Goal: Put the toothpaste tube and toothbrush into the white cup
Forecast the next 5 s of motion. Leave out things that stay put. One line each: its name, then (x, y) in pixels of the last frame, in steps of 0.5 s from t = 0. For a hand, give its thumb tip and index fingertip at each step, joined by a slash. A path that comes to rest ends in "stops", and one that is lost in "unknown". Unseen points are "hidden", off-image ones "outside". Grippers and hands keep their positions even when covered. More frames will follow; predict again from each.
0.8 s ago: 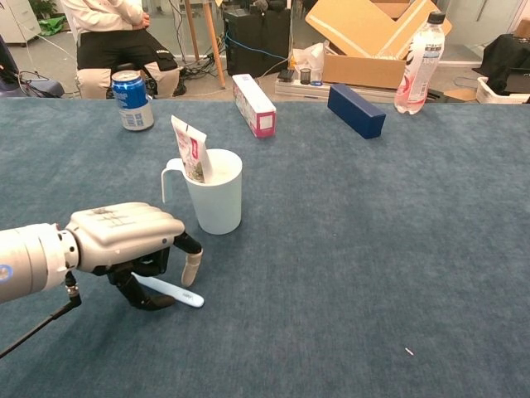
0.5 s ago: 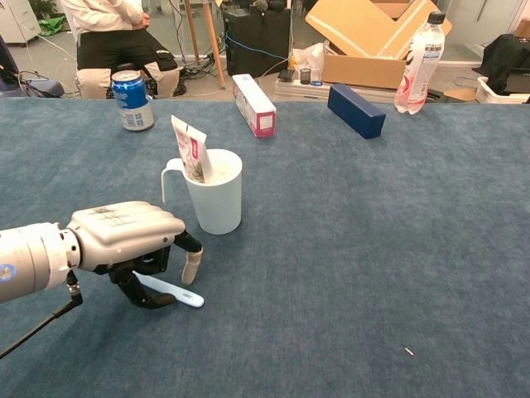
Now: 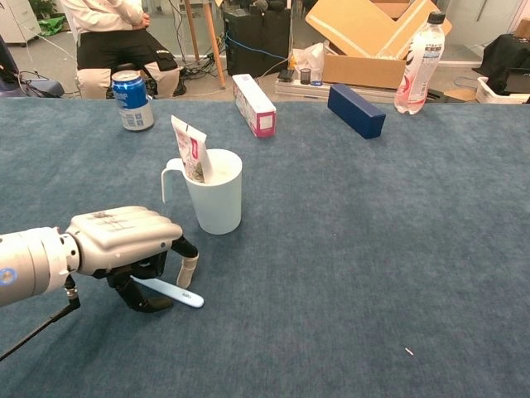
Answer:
light blue toothbrush: (143, 280) (137, 285) (135, 289) (132, 283) (129, 255) (120, 208) (124, 151) (150, 92) (182, 55) (221, 60) (242, 90)
five-fingered robot hand: (170, 303)/(182, 286) (166, 306)/(173, 290) (166, 304)/(172, 288) (164, 294)/(168, 276) (159, 260)/(162, 240) (144, 207)/(146, 185) (146, 143)/(144, 119) (171, 80)/(167, 57) (203, 27)/(195, 9) (241, 35)/(232, 16) (263, 70)/(253, 56)

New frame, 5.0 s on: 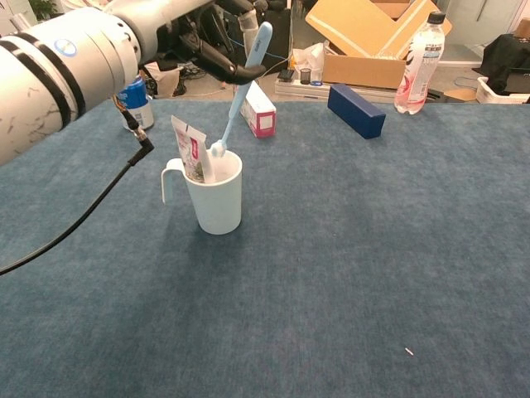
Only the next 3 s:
light blue toothbrush: (242, 90) (240, 109) (214, 163) (198, 166) (191, 167) stops
five-fingered robot hand: (263, 70)/(253, 56) (260, 89)/(250, 76) (242, 97)/(236, 89) (229, 99)/(221, 91) (168, 101)/(172, 73) (55, 125)/(75, 70) outside

